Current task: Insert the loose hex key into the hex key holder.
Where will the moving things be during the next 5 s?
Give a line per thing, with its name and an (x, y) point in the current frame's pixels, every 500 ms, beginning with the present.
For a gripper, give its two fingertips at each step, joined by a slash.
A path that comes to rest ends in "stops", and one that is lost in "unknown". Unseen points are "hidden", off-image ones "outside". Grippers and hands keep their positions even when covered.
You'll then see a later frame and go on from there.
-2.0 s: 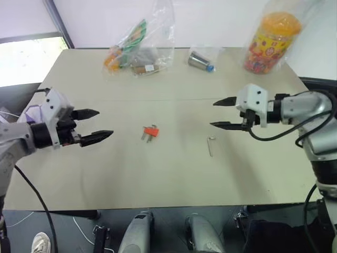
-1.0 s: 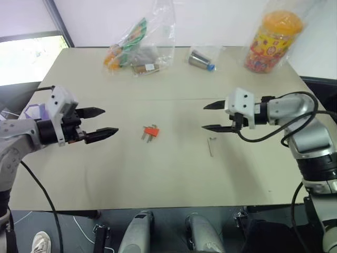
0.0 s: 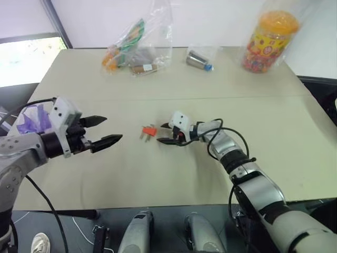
orange hex key holder with keys: (149, 132) (149, 132) (149, 131) (149, 118) (149, 81) (148, 84) (148, 86) (148, 85) (150, 84) (151, 90) (150, 92)
left gripper: (107, 119)/(123, 135) (106, 119)/(122, 136) (105, 118)/(122, 136) (112, 111)/(128, 128) (133, 76)/(150, 93) (147, 68)/(160, 87) (149, 75)/(161, 94) (150, 84)/(157, 91) (151, 84)/(158, 88) (153, 90)/(158, 93) (152, 92)/(157, 95)
right gripper: (160, 126)/(156, 140) (151, 127)/(147, 141) (151, 126)/(147, 137) (154, 114)/(152, 123) (156, 74)/(156, 88) (154, 77)/(156, 91) (153, 79)/(157, 92) (154, 78)/(157, 92) (155, 76)/(157, 91) (171, 71)/(171, 102) (204, 131)/(191, 146)

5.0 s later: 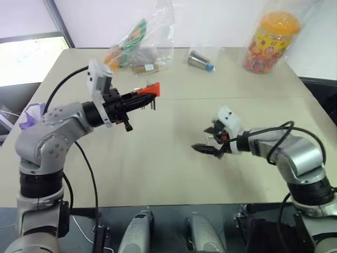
orange hex key holder with keys: (150, 92) (150, 91) (150, 91) (156, 90) (157, 84) (157, 81) (157, 81) (158, 80) (158, 79) (158, 79) (157, 76)
silver hex key: (209, 145) (209, 145) (209, 145) (195, 56) (171, 40) (164, 48) (163, 48) (163, 46) (164, 43) (160, 43) (160, 43)
left gripper: (152, 92)/(157, 95) (152, 92)/(157, 95) (152, 92)/(157, 95) (158, 91)/(163, 94) (159, 84)/(164, 87) (159, 81)/(164, 83) (159, 81)/(164, 83) (160, 80)/(165, 83) (161, 80)/(166, 82) (161, 79)/(166, 82) (159, 77)/(165, 79)
right gripper: (204, 131)/(191, 146) (209, 136)/(196, 150) (203, 139)/(202, 143) (193, 48)/(190, 51) (170, 32)/(166, 35) (162, 40)/(160, 43) (162, 40)/(158, 43) (162, 39)/(159, 41) (162, 35)/(159, 38) (158, 35)/(154, 37) (158, 35)/(155, 37)

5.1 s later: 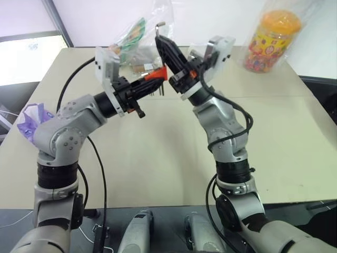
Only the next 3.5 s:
orange hex key holder with keys: (157, 76) (157, 74) (157, 72) (157, 73) (182, 111) (193, 128) (193, 135) (193, 139)
silver hex key: (161, 43) (162, 42) (166, 50) (166, 73) (190, 112) (200, 128) (200, 136) (200, 139)
left gripper: (159, 76)/(164, 79) (160, 75)/(165, 77) (160, 72)/(165, 74) (160, 74)/(165, 76) (183, 111)/(188, 113) (177, 112)/(185, 116) (149, 95)/(165, 101) (139, 88)/(157, 97)
right gripper: (158, 35)/(155, 37) (159, 34)/(156, 36) (164, 43)/(161, 46) (195, 85)/(180, 98) (214, 100)/(197, 113) (215, 101)/(198, 114) (211, 99)/(194, 113) (209, 98)/(192, 113)

